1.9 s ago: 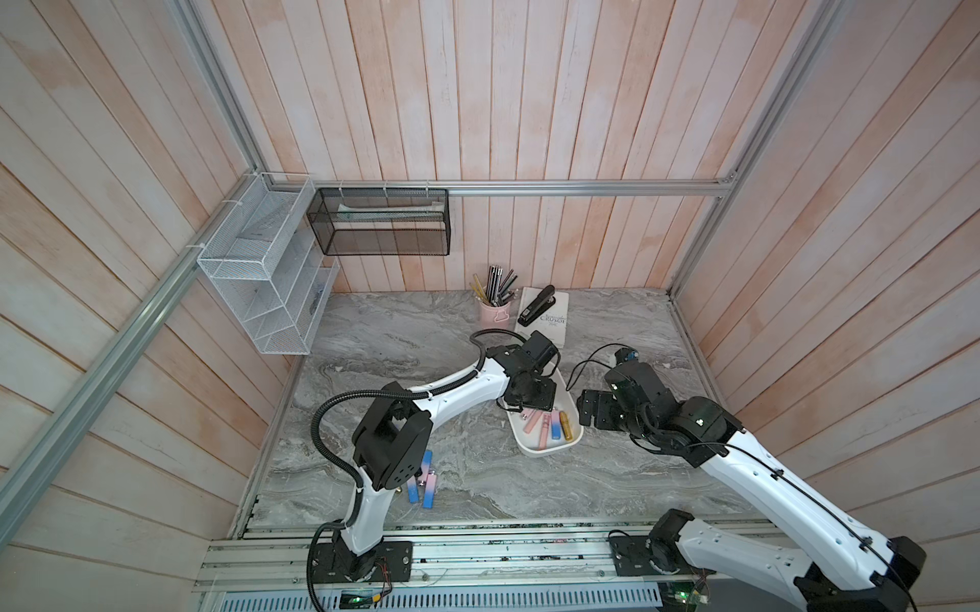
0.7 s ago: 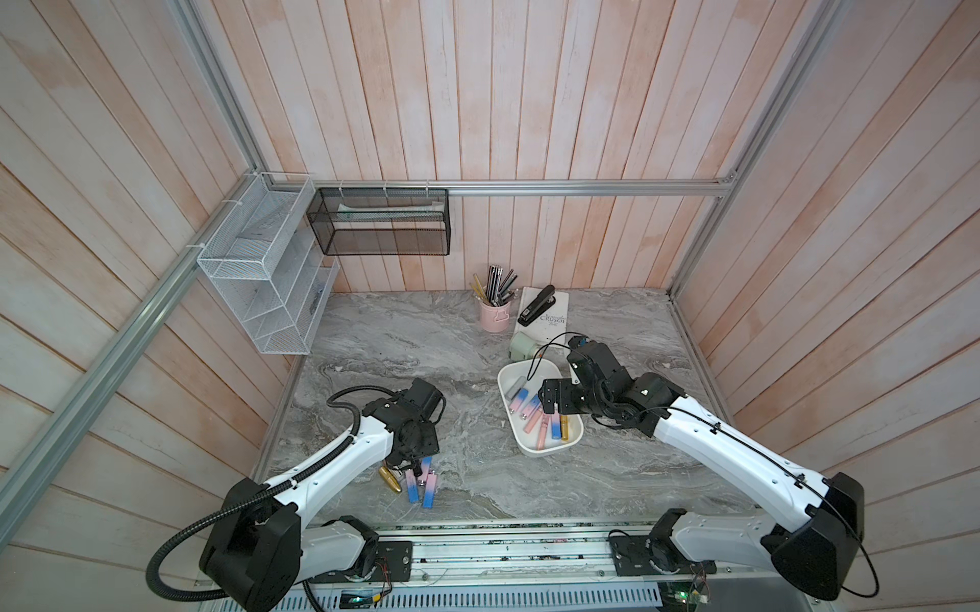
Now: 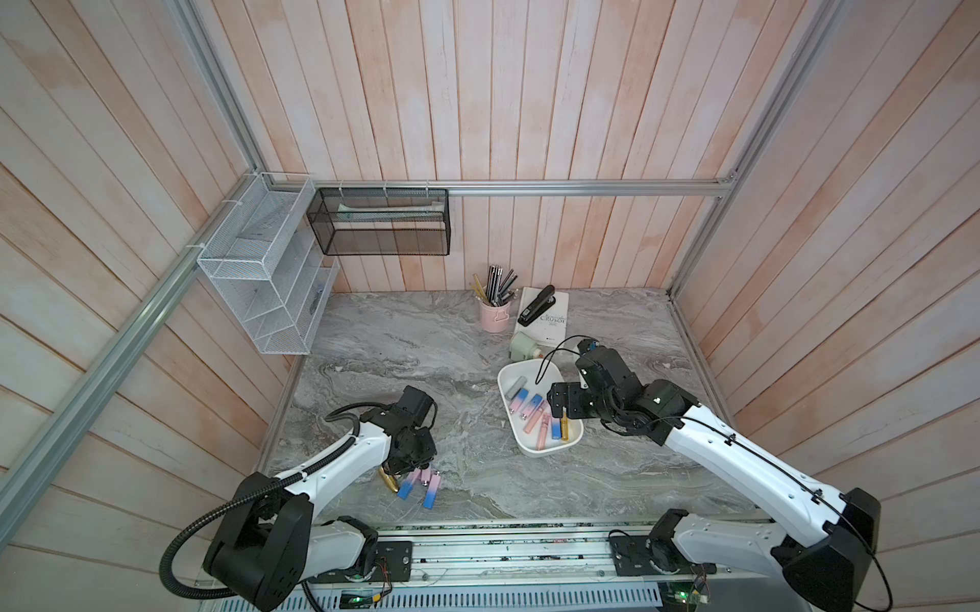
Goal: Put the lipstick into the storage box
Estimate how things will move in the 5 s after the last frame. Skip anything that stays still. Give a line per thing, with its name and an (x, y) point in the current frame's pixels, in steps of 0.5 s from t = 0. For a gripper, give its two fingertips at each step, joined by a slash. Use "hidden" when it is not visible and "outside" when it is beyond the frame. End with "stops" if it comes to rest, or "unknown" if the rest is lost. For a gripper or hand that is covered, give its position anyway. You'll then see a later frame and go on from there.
gold lipstick: (389, 479) (360, 471) (358, 453) (356, 436) hidden hidden hidden hidden hidden hidden (366, 419)
robot's left gripper: (416, 462)/(428, 457) (430, 437)/(437, 434) (505, 397)/(512, 396) (531, 392)/(553, 393) (452, 397)/(480, 390) (378, 448)/(405, 424) (360, 445)/(377, 414) (352, 437)/(367, 407) (354, 435)/(365, 414) (358, 424)/(363, 414) (362, 420)/(365, 414)
robot's right gripper: (548, 396)/(587, 395) (558, 398)/(598, 397) (563, 400)/(604, 399) (573, 401)/(615, 403) (568, 401)/(609, 401) (547, 410)/(584, 405) (561, 400)/(599, 398) (557, 405)/(593, 402) (541, 398)/(575, 397) (531, 390)/(566, 390) (527, 390)/(562, 390)

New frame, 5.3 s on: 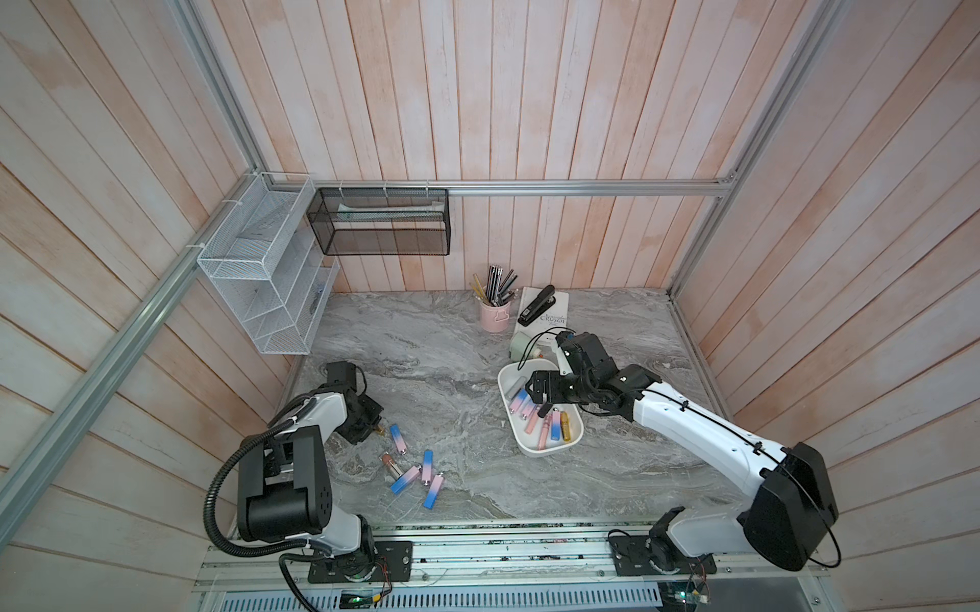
gold lipstick: (374, 424) (421, 395) (498, 379) (532, 390) (533, 389) (533, 389) (533, 389) (533, 389) (533, 389) hidden hidden
pink and blue lipstick: (398, 438) (401, 438) (401, 438) hidden (401, 438) hidden hidden (412, 428) (468, 378) (519, 394) (532, 417)
robot's left gripper: (373, 428)/(377, 423) (413, 387)/(419, 383) (505, 378)/(512, 375) (523, 388)/(540, 382) (431, 383)/(449, 374) (396, 440)/(415, 431) (395, 443)/(412, 435) (405, 437)/(412, 434) (467, 370)/(474, 367) (530, 384)/(539, 383) (520, 392)/(543, 390)
robot's right gripper: (526, 388)/(560, 387) (541, 385)/(578, 386) (576, 399)/(615, 406) (595, 408)/(635, 420) (571, 404)/(609, 411) (544, 405)/(581, 407) (544, 403)/(581, 405) (546, 402)/(583, 405) (547, 414)/(583, 416) (542, 442)/(577, 442) (551, 451)/(587, 452)

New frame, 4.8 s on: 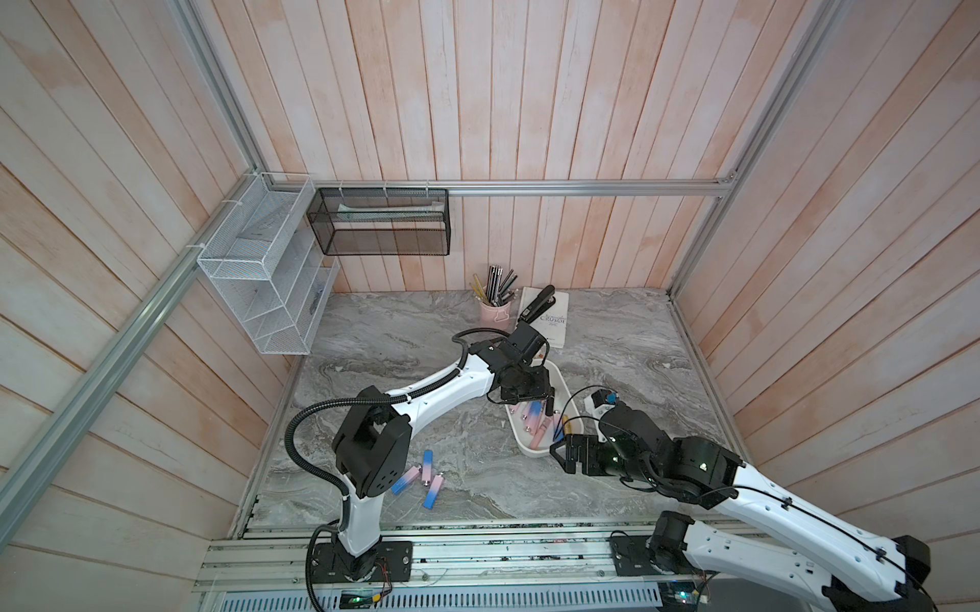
pink and blue lipstick: (433, 491) (433, 491) (433, 491) (434, 491) (447, 484) (477, 454) (534, 406) (547, 404) stops
robot's left gripper: (530, 396)/(551, 393) (446, 412)/(470, 405) (421, 485)/(443, 476) (426, 496)/(447, 487) (435, 493)/(451, 488) (473, 447)/(481, 445) (529, 395)/(539, 394) (528, 400)/(551, 400) (446, 444)/(469, 441) (414, 476)/(437, 470) (418, 476)/(440, 469)
robot's right gripper: (551, 449)/(587, 451) (531, 463)/(567, 458) (499, 481)/(532, 467) (505, 486)/(536, 471) (512, 491)/(541, 477) (527, 483)/(557, 471) (541, 478)/(573, 470) (550, 474)/(584, 470) (533, 479)/(566, 471) (522, 483)/(554, 472) (525, 479)/(556, 470)

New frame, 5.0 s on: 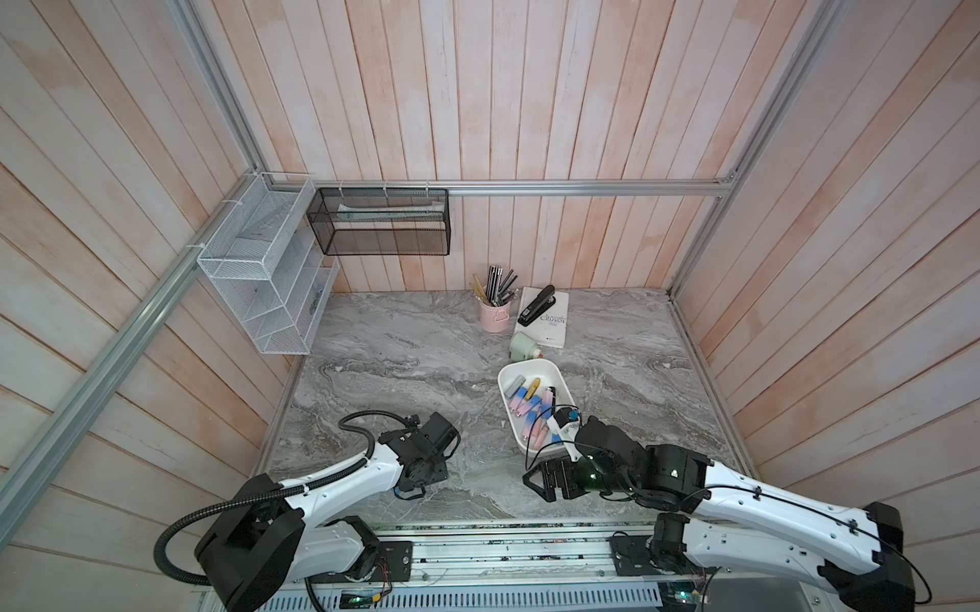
pink and blue lipstick: hidden (439, 462) (482, 395) (551, 401) (564, 415) stops
robot's left gripper: (418, 476)/(440, 470) (435, 462)/(444, 460) (479, 392)/(488, 390) (540, 394)/(558, 394) (481, 401)/(506, 399) (395, 468)/(423, 453) (379, 484)/(401, 460) (382, 476)/(396, 460) (388, 470)/(394, 463) (416, 430)/(423, 424) (517, 368)/(525, 365)
robot's right gripper: (524, 479)/(556, 470) (526, 477)/(558, 469) (534, 470)/(565, 464) (543, 466)/(575, 463) (547, 466)/(579, 464) (530, 470)/(563, 463) (533, 469)/(564, 461) (538, 462)/(569, 456) (537, 453)/(568, 447) (532, 445)/(561, 436) (553, 443)/(582, 436)

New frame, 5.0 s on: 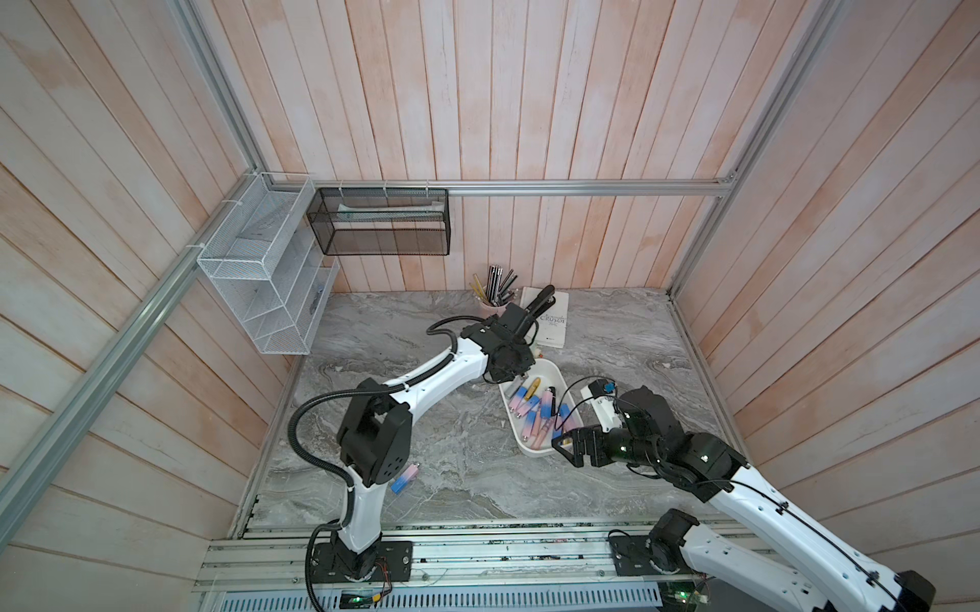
pink and blue lipstick: (404, 477) (404, 477) (404, 477) hidden hidden hidden hidden (527, 405) stops
robot's left gripper: (517, 368)/(525, 365) (529, 394)/(548, 388) (436, 444)/(460, 436) (384, 488)/(416, 471) (396, 486)/(423, 472) (424, 469)/(450, 457) (463, 420)/(489, 410) (525, 390)/(551, 384) (529, 400)/(556, 396) (463, 364)/(501, 354) (343, 373)/(379, 359)
robot's right gripper: (553, 443)/(582, 436) (576, 450)/(607, 449) (555, 448)/(586, 445) (544, 444)/(572, 439) (554, 445)/(581, 441) (557, 448)/(586, 444) (564, 452)/(592, 449) (570, 452)/(600, 451) (580, 453)/(612, 456) (565, 439)/(599, 440) (613, 369)/(651, 376)

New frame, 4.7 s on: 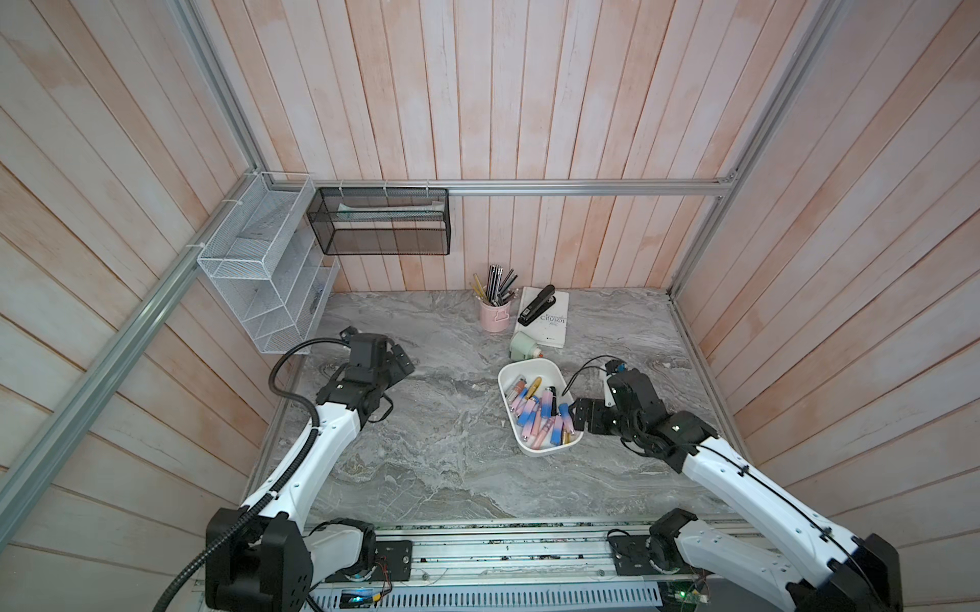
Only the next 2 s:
robot's left gripper: (370, 378)/(404, 357) (338, 375)/(373, 362) (351, 380)/(387, 373) (352, 373)/(390, 366) (354, 372)/(391, 366)
robot's right gripper: (570, 409)/(607, 412) (619, 381)/(656, 387) (622, 365)/(659, 368) stops

